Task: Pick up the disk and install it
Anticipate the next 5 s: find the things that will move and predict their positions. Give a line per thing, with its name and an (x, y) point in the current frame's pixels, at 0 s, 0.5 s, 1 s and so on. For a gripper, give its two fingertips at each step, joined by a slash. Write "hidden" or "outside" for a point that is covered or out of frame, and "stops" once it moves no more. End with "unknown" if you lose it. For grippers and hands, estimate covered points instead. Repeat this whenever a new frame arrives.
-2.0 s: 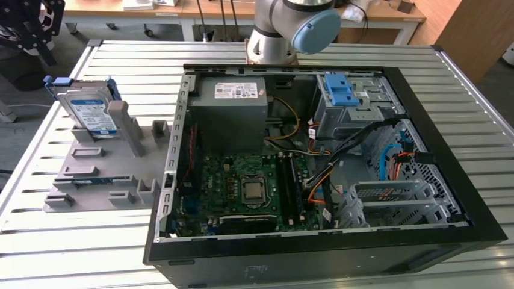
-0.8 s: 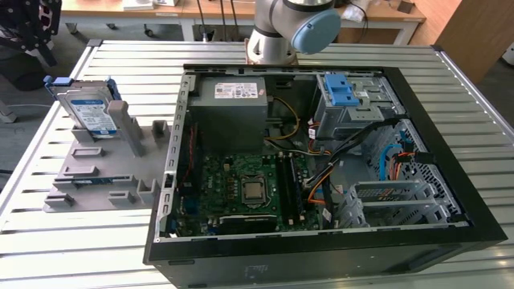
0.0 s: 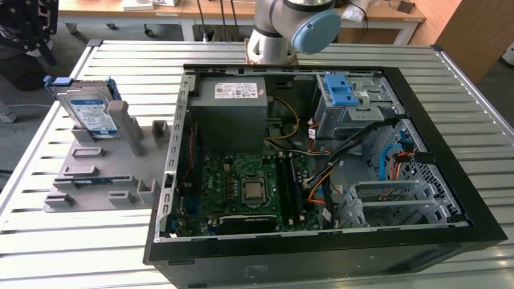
gripper: (51, 67)/(51, 67) (51, 67)/(51, 67) (51, 67)/(51, 67) (51, 67)/(51, 67) (53, 66)/(50, 69) (57, 62)/(46, 73) (58, 61)/(46, 77) (59, 63)/(48, 79) (62, 66)/(50, 83) (64, 69)/(52, 87) (65, 71)/(53, 89)

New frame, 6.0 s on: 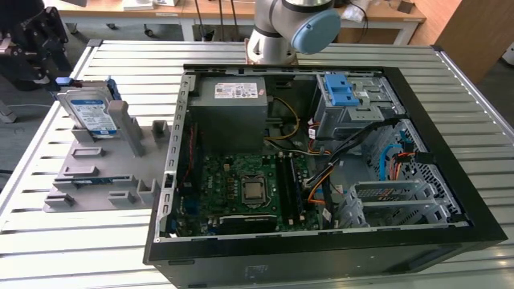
gripper: (67, 74)/(56, 92) (68, 75)/(57, 94) (70, 77)/(58, 95) (71, 79)/(60, 97) (72, 81)/(61, 99) (73, 82)/(62, 101) (73, 84)/(62, 102) (73, 86)/(63, 102) stops

